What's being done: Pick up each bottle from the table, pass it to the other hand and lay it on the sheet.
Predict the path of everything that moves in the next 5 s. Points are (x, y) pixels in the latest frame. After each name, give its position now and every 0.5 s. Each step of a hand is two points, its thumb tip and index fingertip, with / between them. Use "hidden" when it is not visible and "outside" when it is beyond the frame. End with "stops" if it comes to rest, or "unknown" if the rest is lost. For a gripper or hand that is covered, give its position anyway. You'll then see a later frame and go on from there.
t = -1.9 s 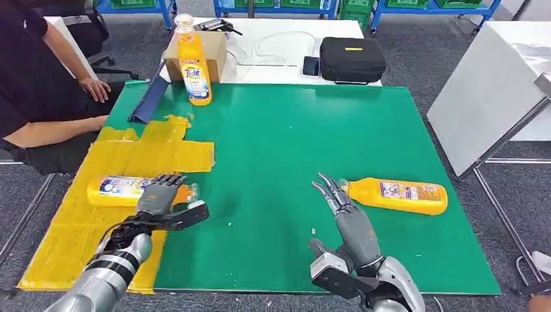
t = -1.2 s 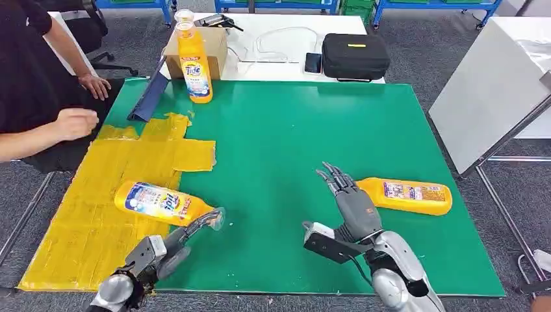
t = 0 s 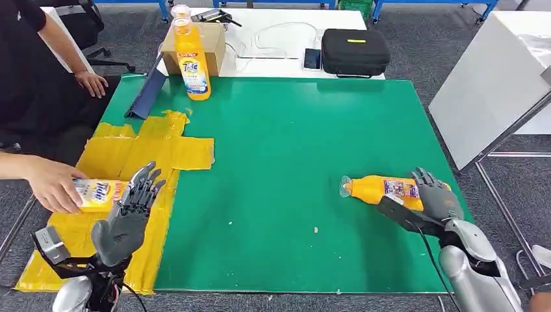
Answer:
orange detergent bottle: (103, 195) (88, 193) (72, 191) (57, 189) (49, 198) (41, 208) (40, 92) (64, 31) (61, 23) (66, 19) (67, 17)
orange detergent bottle: (399, 195) (398, 194) (397, 194) (395, 193) (394, 206) (392, 219) (387, 224) (386, 225) (378, 219) (341, 214) (325, 203)
left robot hand: (99, 224)/(153, 162) (97, 218)/(151, 158) (95, 213)/(149, 155) (93, 207)/(146, 151) (98, 199)/(151, 146) (104, 190)/(156, 141) (106, 185)/(158, 138) (110, 182)/(162, 136) (110, 184)/(162, 138) (101, 196)/(158, 147) (110, 200)/(158, 151)
right robot hand: (396, 207)/(412, 172) (405, 209)/(414, 175) (413, 211)/(416, 178) (422, 213)/(418, 180) (425, 225)/(415, 189) (427, 236)/(411, 198) (429, 247)/(407, 203) (429, 246)/(409, 203) (418, 242)/(402, 201) (362, 257)/(364, 215) (337, 252)/(346, 209)
human hand on the left: (88, 177)/(83, 204) (74, 176)/(66, 205) (60, 176)/(50, 207) (47, 176)/(34, 208) (48, 181)/(32, 215) (49, 187)/(30, 222) (44, 103)/(56, 119) (66, 34)/(83, 46) (63, 23)/(80, 33) (71, 17)/(85, 27) (71, 21)/(90, 27)

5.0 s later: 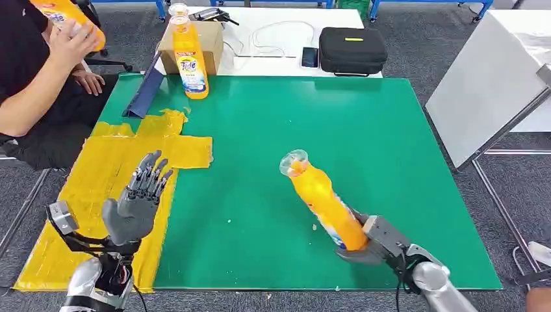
orange detergent bottle: (67, 17) (135, 48) (186, 72) (194, 76) stops
orange detergent bottle: (325, 203) (278, 198) (238, 200) (227, 212) (227, 220) (224, 226) (217, 230) (210, 232) (203, 213) (171, 213) (153, 205)
left robot hand: (110, 200)/(158, 151) (172, 212)/(182, 159) (217, 223)/(196, 171) (220, 237)/(210, 174) (222, 250)/(225, 174) (229, 259)/(233, 180) (229, 262)/(232, 196) (226, 265)/(227, 209) (218, 234)/(195, 193) (183, 228)/(180, 192) (166, 219)/(173, 183)
right robot hand: (337, 252)/(346, 209) (293, 249)/(300, 200) (257, 251)/(260, 195) (250, 261)/(249, 203) (252, 267)/(247, 208) (249, 272)/(241, 213) (235, 280)/(234, 220) (220, 288)/(232, 228) (254, 295)/(250, 222) (312, 281)/(314, 205) (331, 274)/(335, 197)
human hand on the left: (71, 21)/(90, 27) (136, 57)/(155, 61) (183, 85)/(203, 87) (118, 92)/(135, 97) (75, 113)/(81, 127) (77, 127)/(75, 146) stops

